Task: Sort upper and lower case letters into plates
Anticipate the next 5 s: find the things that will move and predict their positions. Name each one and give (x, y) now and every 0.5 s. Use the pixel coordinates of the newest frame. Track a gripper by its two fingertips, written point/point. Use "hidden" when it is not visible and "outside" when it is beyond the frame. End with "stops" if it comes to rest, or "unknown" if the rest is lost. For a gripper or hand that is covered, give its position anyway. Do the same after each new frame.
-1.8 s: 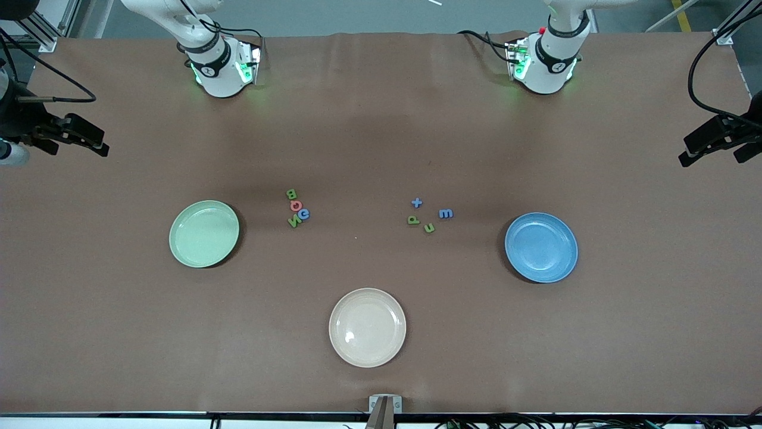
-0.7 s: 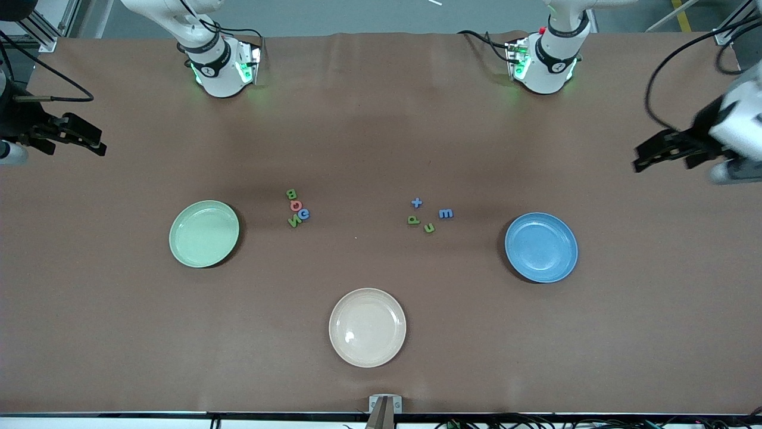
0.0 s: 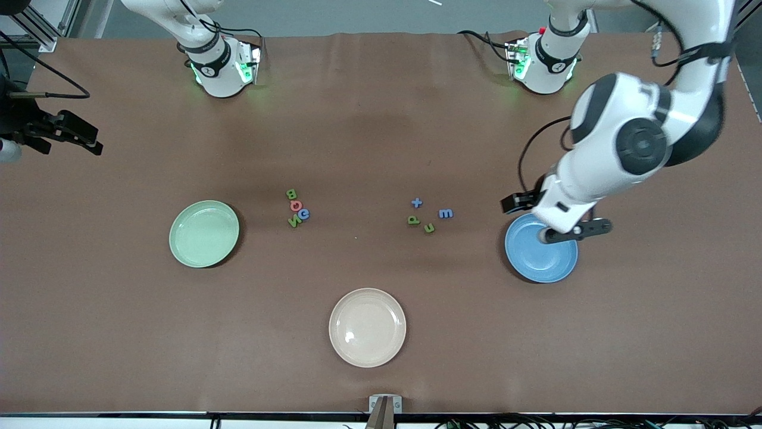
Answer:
robot's left gripper: (508, 210)/(546, 203) (459, 218)/(492, 209) (437, 217)/(468, 213) (438, 209)/(467, 205) (434, 212)/(463, 209) (436, 213)/(459, 211) (438, 214)/(458, 213) (442, 215)/(454, 215) (460, 221)/(473, 219) (517, 226)/(532, 225) (548, 224)/(562, 225)
robot's right gripper: (53, 150)/(100, 151) (61, 159)/(107, 160) (82, 190)/(123, 192) (95, 205)/(134, 211) (137, 211)/(172, 223) (191, 218)/(221, 234) (225, 219)/(251, 237) (243, 222)/(268, 242) (264, 225)/(287, 244) (270, 228)/(290, 244) (283, 220)/(301, 236)

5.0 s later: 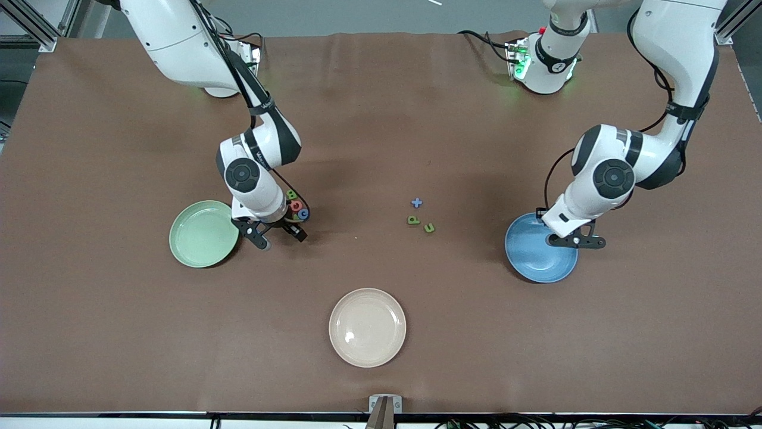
green letter N: (294, 220) hidden hidden hidden hidden hidden hidden hidden hidden (211, 222) hidden
robot's left gripper: (546, 224)/(561, 225) (545, 230)/(558, 231) (542, 230)/(556, 232) (541, 229)/(555, 231) (541, 233)/(562, 236) (517, 233)/(552, 234) (451, 229)/(483, 224) (428, 231)/(455, 217) (419, 226)/(444, 210) (421, 233)/(442, 220) (422, 235)/(438, 224)
robot's right gripper: (282, 221)/(300, 237) (285, 220)/(302, 235) (288, 220)/(301, 232) (293, 220)/(303, 229) (288, 222)/(296, 229) (218, 223)/(228, 229) (191, 218)/(200, 223) (199, 219)/(208, 223) (205, 220)/(214, 224) (196, 216)/(219, 227) (223, 210)/(251, 220)

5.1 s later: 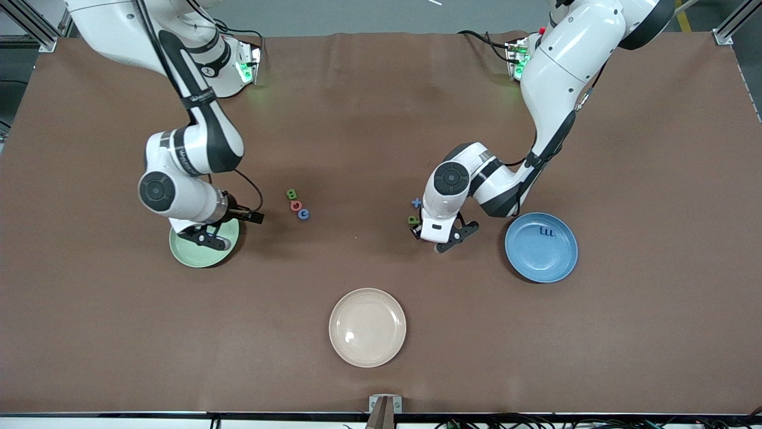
robot's left gripper: (422, 235)/(438, 225) (423, 235)/(435, 227) (426, 233)/(432, 229) (442, 236)/(449, 232) (492, 234)/(501, 231) (534, 232)/(543, 231) (529, 228)/(538, 228) (528, 229)/(536, 228) (529, 231)/(540, 231) (516, 237)/(548, 236) (457, 225)/(490, 222)
robot's right gripper: (230, 209)/(259, 218) (267, 207)/(298, 211) (285, 213)/(315, 211) (287, 219)/(316, 216) (289, 218)/(316, 215) (299, 215)/(319, 213) (303, 214)/(317, 213) (297, 217)/(308, 216) (229, 230)/(240, 228) (204, 233)/(215, 231) (214, 233)/(225, 231)

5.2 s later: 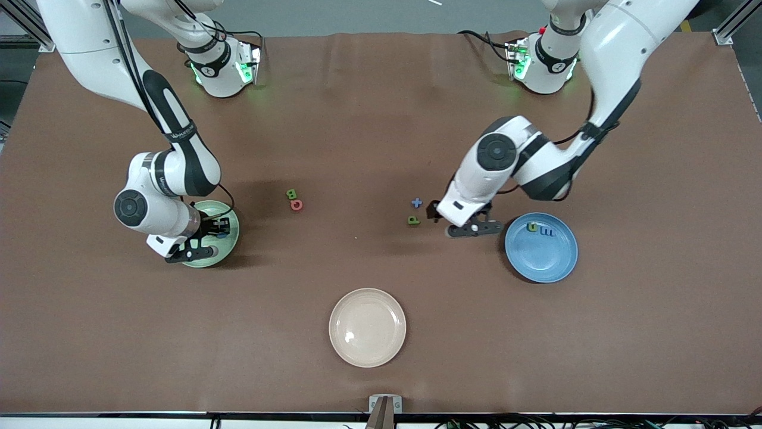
robot's left gripper: (434, 219)/(466, 216) (408, 214)/(438, 209) (400, 219)/(429, 213) (400, 228)/(426, 224) (404, 229)/(423, 226) (406, 229)/(421, 226) (405, 229)/(421, 226) (407, 229)/(420, 227) (410, 229)/(417, 227) (415, 228)/(423, 226) (403, 225)/(426, 220)
robot's right gripper: (217, 233)/(227, 231) (207, 230)/(235, 226) (259, 214)/(289, 208) (270, 210)/(300, 203) (285, 206)/(311, 201) (287, 209)/(310, 204) (286, 206)/(308, 202) (289, 205)/(308, 202) (291, 206)/(306, 203) (291, 206)/(302, 204) (249, 219)/(261, 216)

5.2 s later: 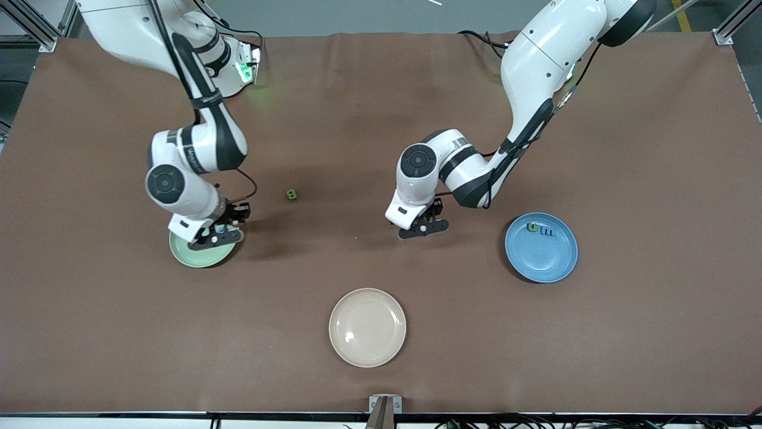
robot's left gripper: (401, 224)/(425, 218) (398, 222)/(423, 217) (399, 221)/(420, 217) (403, 221)/(415, 218) (404, 220)/(413, 219) (410, 227)/(419, 225) (455, 242)/(466, 239) (527, 243)/(537, 241) (550, 244)/(560, 242) (548, 250)/(557, 250) (547, 255)/(556, 254)
robot's right gripper: (230, 222)/(242, 219) (184, 227)/(196, 224) (180, 233)/(192, 230) (181, 237)/(193, 234) (175, 238)/(200, 231) (186, 224)/(218, 220) (226, 209)/(257, 204) (263, 204)/(292, 198) (279, 207)/(307, 199) (278, 202)/(306, 195) (283, 200)/(308, 193)

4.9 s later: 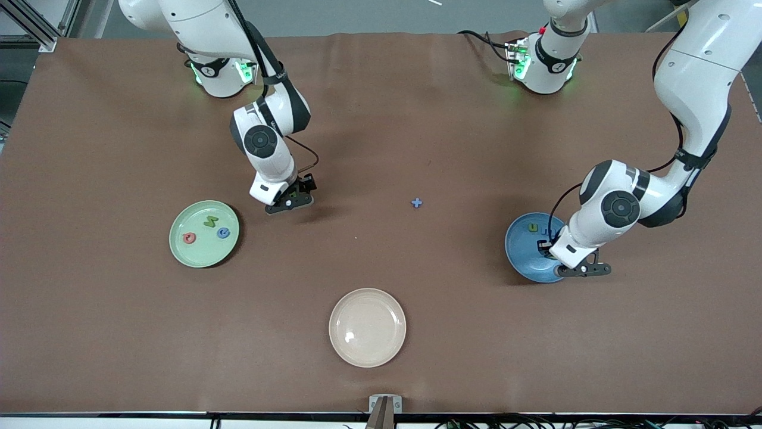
robot's left gripper: (547, 254)/(556, 254) (544, 257)/(563, 256) (519, 247)/(552, 244) (474, 232)/(505, 223) (422, 214)/(450, 199) (408, 209)/(433, 192) (404, 210)/(428, 193) (403, 212)/(423, 199) (407, 211)/(419, 203) (410, 213)/(418, 207) (432, 231)/(440, 226)
robot's right gripper: (283, 200)/(308, 193) (282, 196)/(307, 189) (281, 194)/(305, 188) (282, 195)/(304, 189) (282, 197)/(304, 191) (283, 197)/(303, 192) (283, 198)/(302, 193) (289, 197)/(297, 195) (274, 203)/(282, 201) (224, 224)/(233, 220) (197, 239)/(205, 235)

